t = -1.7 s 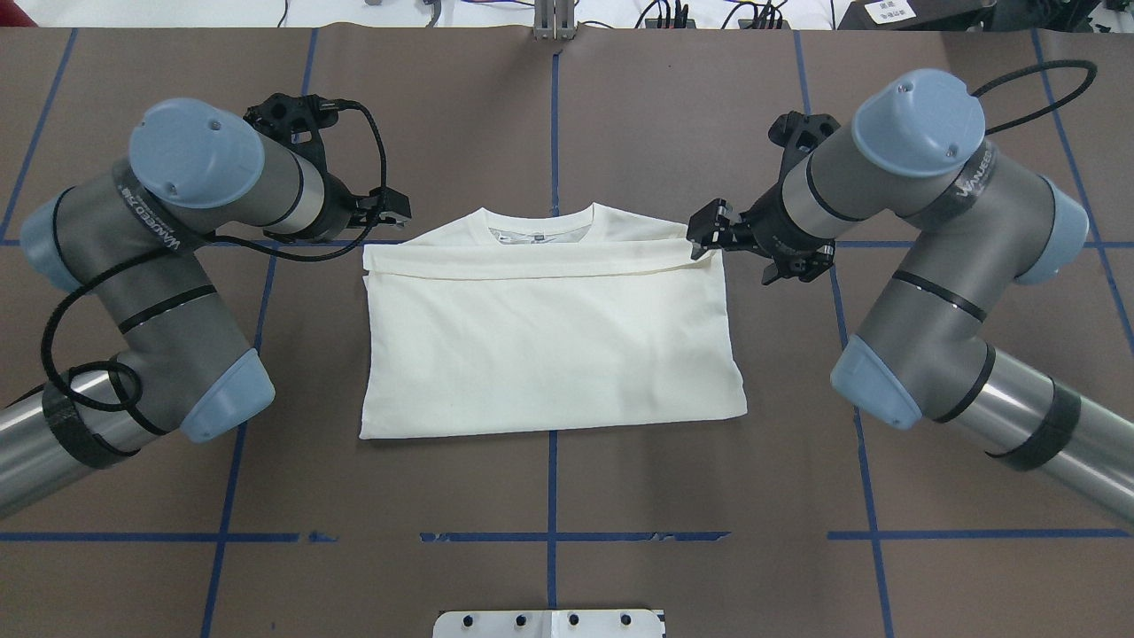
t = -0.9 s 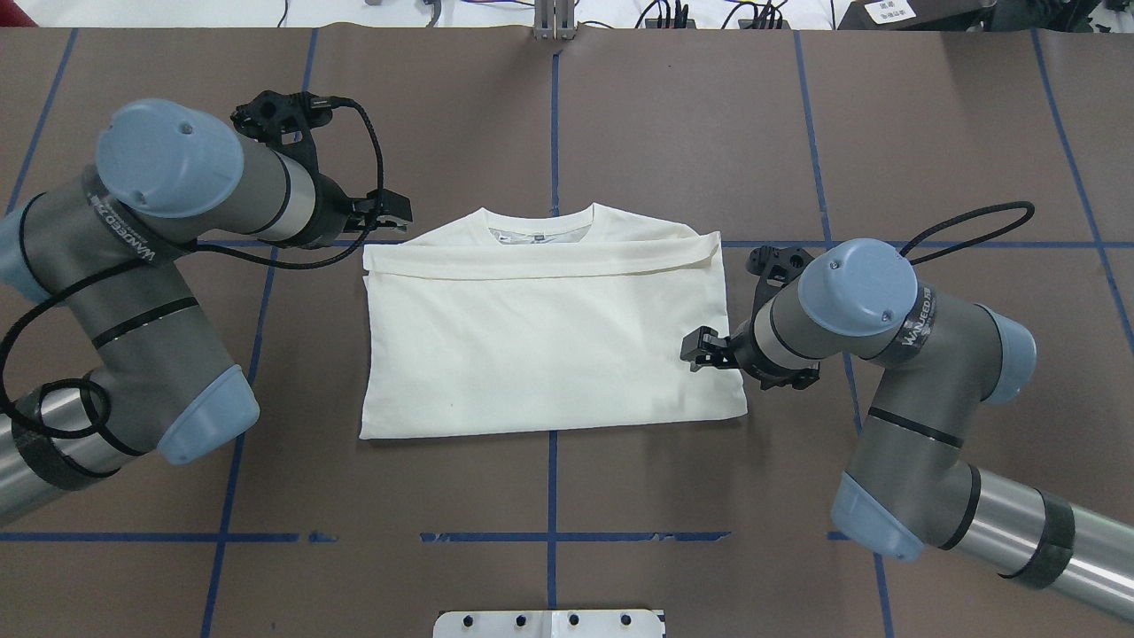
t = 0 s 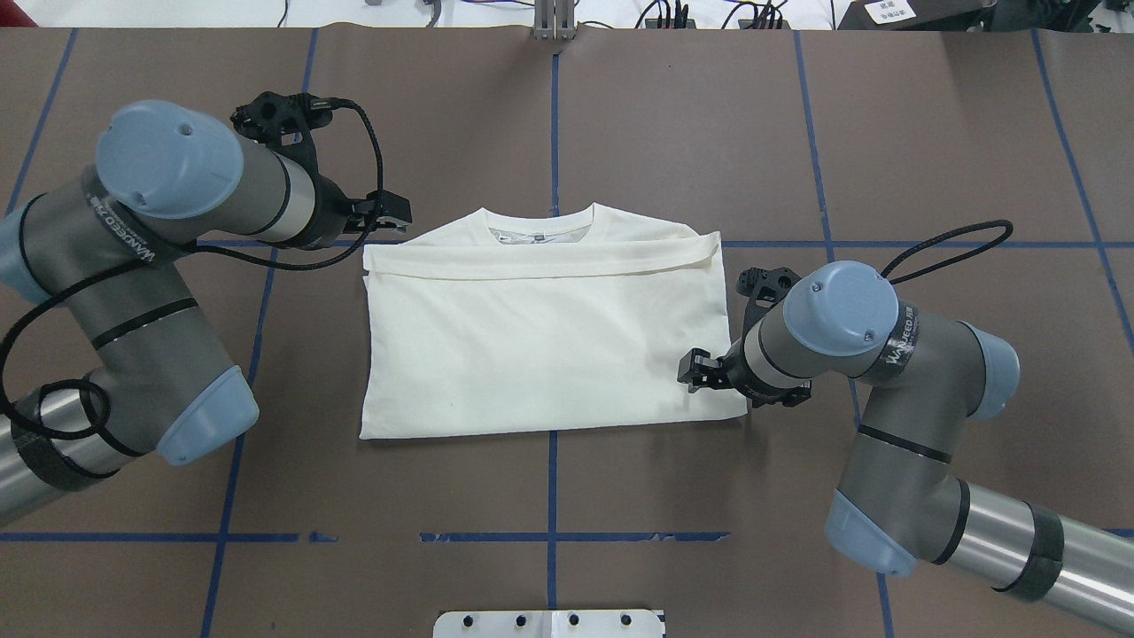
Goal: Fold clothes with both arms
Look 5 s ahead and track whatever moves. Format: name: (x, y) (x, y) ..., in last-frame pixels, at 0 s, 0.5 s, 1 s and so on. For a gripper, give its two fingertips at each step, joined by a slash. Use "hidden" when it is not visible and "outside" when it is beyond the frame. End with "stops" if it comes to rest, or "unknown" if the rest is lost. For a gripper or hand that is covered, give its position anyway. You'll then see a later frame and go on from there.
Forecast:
cream T-shirt: (551, 330) (551, 330) (556, 331) (595, 357) (651, 429) (673, 471) stops
robot's left gripper: (331, 237)/(400, 225) (331, 237)/(400, 226) (332, 237)/(400, 225) (333, 235)/(401, 223) (332, 235)/(401, 223) (333, 237)/(402, 225) (375, 354)/(444, 335) (427, 495)/(488, 469) (439, 476)/(492, 451) (450, 459)/(481, 444) (468, 448)/(469, 448)
robot's right gripper: (694, 387)/(753, 400) (703, 383)/(749, 394) (731, 390)/(736, 391) (783, 437)/(785, 438) (814, 598)/(816, 598) outside (769, 517)/(845, 538) (770, 382)/(842, 415) (762, 364)/(833, 398) stops

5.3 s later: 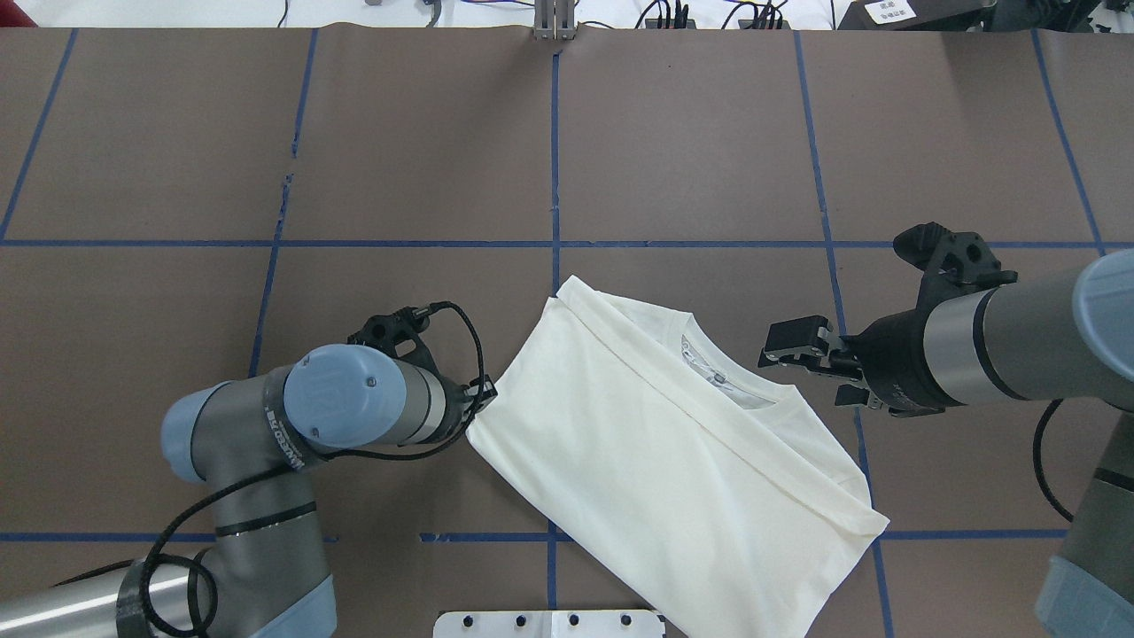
cream T-shirt: (679, 459) (632, 406) (586, 354) (544, 306) (539, 298) stops
robot's left gripper: (467, 411)/(468, 411) (464, 291)/(465, 290) (426, 187)/(428, 187) (458, 145)/(459, 144) (451, 133)/(465, 128) (416, 140)/(474, 127) (370, 175)/(437, 162) (348, 213)/(422, 200) (339, 222)/(412, 209) (337, 227)/(410, 213) (332, 234)/(404, 220)
robot's right gripper: (763, 360)/(834, 394) (772, 344)/(842, 380) (773, 330)/(841, 366) (767, 325)/(835, 360) (764, 324)/(832, 360) (737, 321)/(805, 350) (668, 338)/(738, 350) (580, 368)/(650, 356) (557, 412)/(618, 386) (573, 441)/(610, 423) (581, 448)/(607, 434)

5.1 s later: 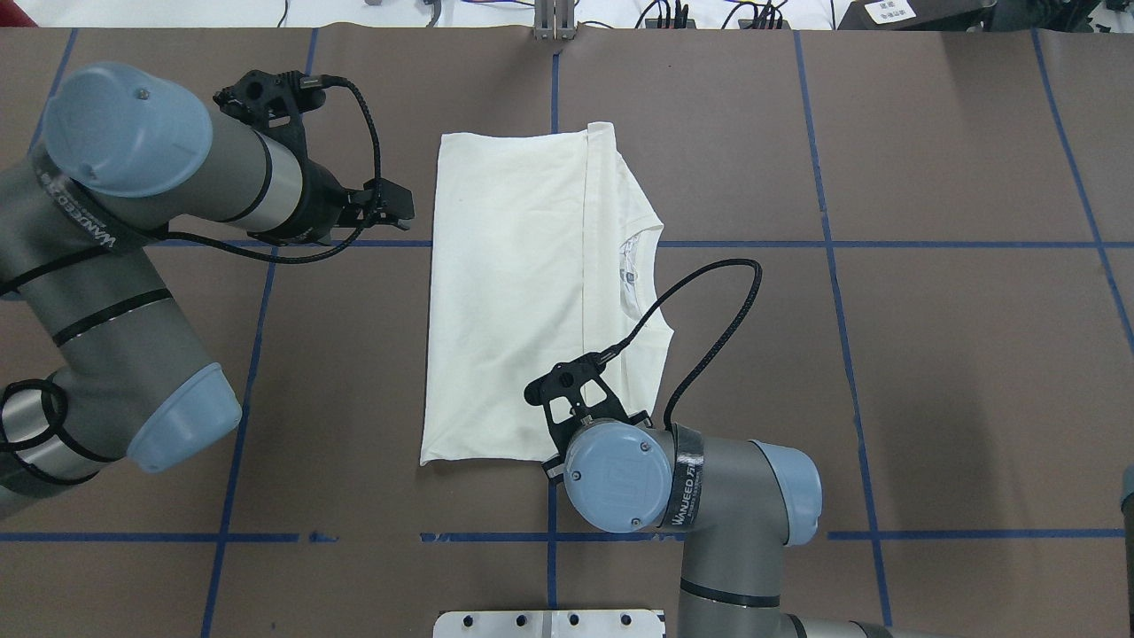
cream T-shirt: (539, 298) (539, 298) (539, 298) (556, 310) (565, 315) stops
robot's right gripper: (587, 445)/(603, 436) (596, 433)/(598, 432) (619, 415)/(620, 415) (686, 431)/(688, 431) (687, 430)/(702, 424) (650, 360)/(710, 341) (622, 328)/(684, 307) (634, 339)/(694, 316) (638, 343)/(697, 320) (647, 337)/(707, 314) (680, 306)/(739, 282)

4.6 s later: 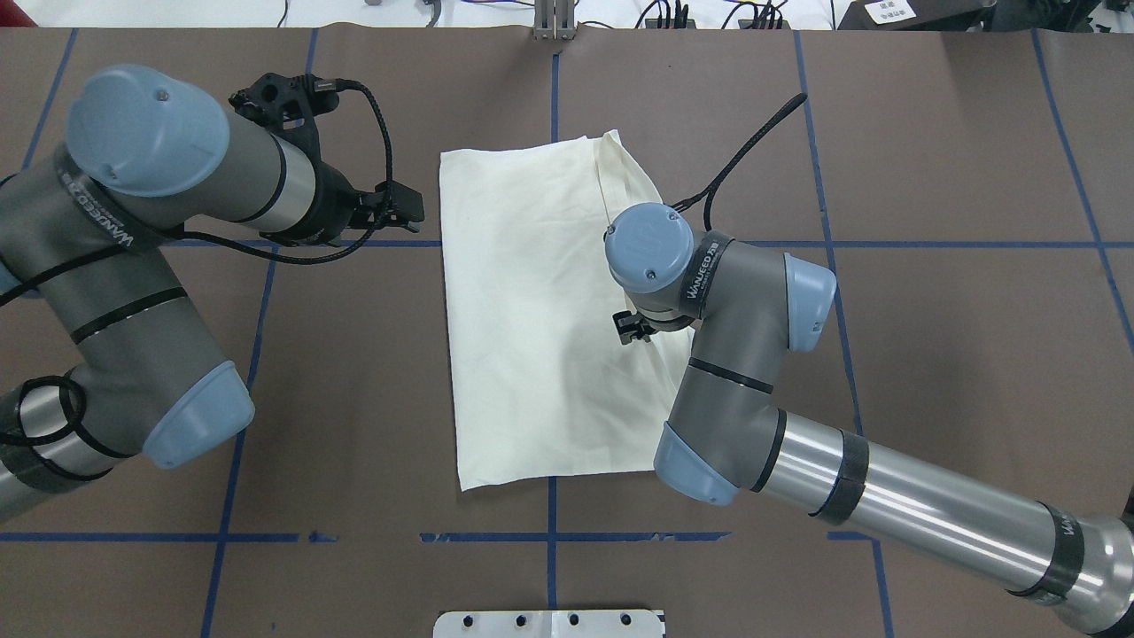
robot's left gripper: (342, 236)/(414, 223) (348, 238)/(419, 225) (351, 242)/(423, 229) (408, 354)/(473, 326) (450, 467)/(507, 422) (458, 490)/(507, 446) (452, 489)/(496, 451) (457, 487)/(496, 454) (464, 481)/(488, 460) (474, 480)/(477, 478) (469, 486)/(471, 485)
robot's right gripper: (650, 335)/(710, 312) (686, 300)/(746, 276) (676, 269)/(738, 245) (659, 268)/(728, 255) (672, 281)/(743, 276) (672, 287)/(744, 282) stops

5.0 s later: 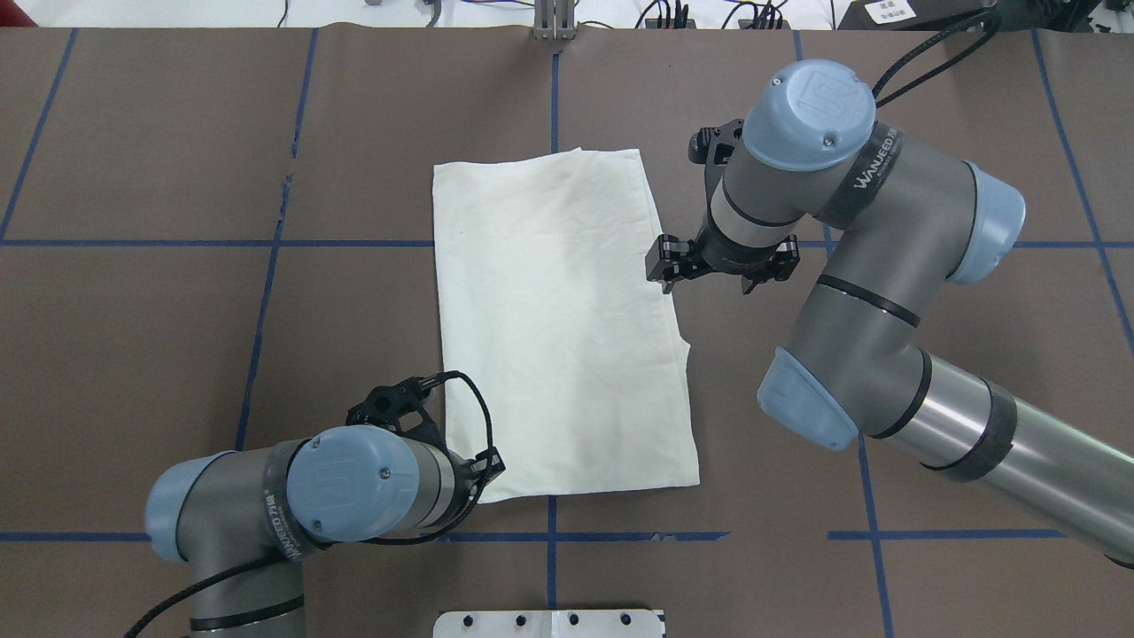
robot's right gripper: (668, 289)/(740, 289) (646, 340)/(719, 356) (619, 425)/(684, 458) (625, 455)/(686, 491) (627, 458)/(688, 493) (623, 458)/(684, 493) (625, 459)/(685, 494) (627, 462)/(687, 496) (631, 465)/(682, 494) (642, 473)/(663, 485) (640, 470)/(642, 471)

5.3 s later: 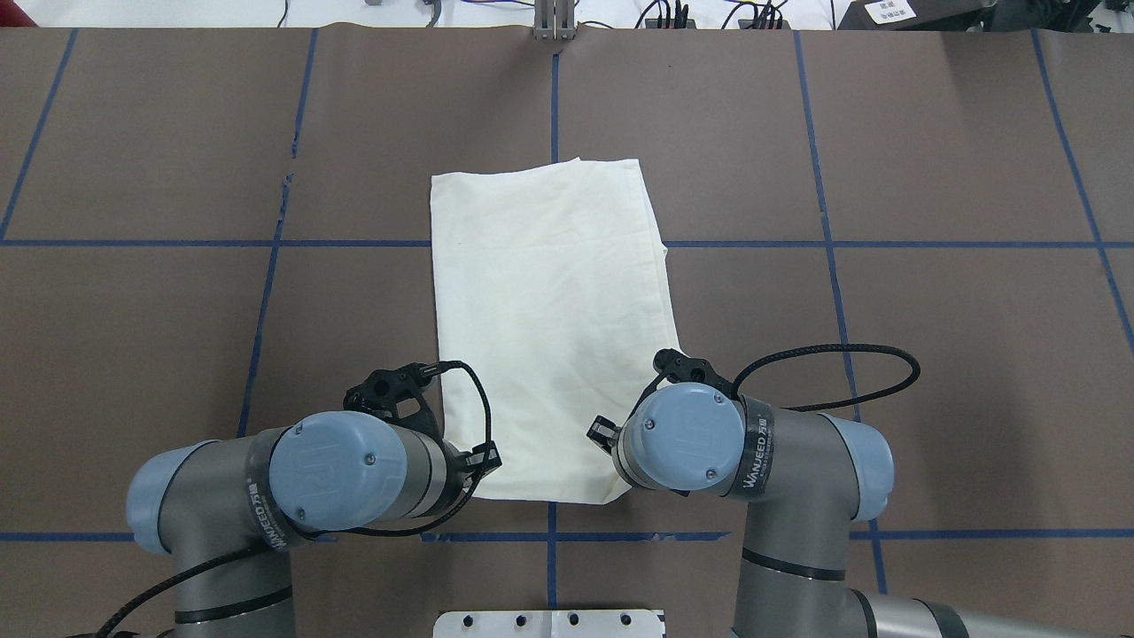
cream T-shirt: (558, 335) (555, 360) (559, 393) (563, 382) (567, 354) (571, 328) (572, 320) (575, 312) (576, 304) (570, 298) (569, 295)
robot's left gripper: (464, 477)/(467, 475) (437, 484)/(439, 483) (442, 528)/(445, 527) (454, 490)/(457, 490) (457, 362)/(460, 362) (481, 293)/(483, 292) (477, 262)/(479, 261) (477, 253)/(479, 252) (483, 239)/(485, 238) (471, 224)/(475, 222) (452, 213)/(498, 191)
robot's right gripper: (631, 461)/(632, 462) (629, 493)/(631, 494) (614, 543)/(616, 544) (617, 454)/(619, 455) (636, 349)/(638, 350) (642, 295)/(644, 296) (640, 286)/(642, 287) (655, 273)/(657, 275) (650, 259)/(651, 260) (639, 234)/(651, 243) (645, 205)/(691, 237)

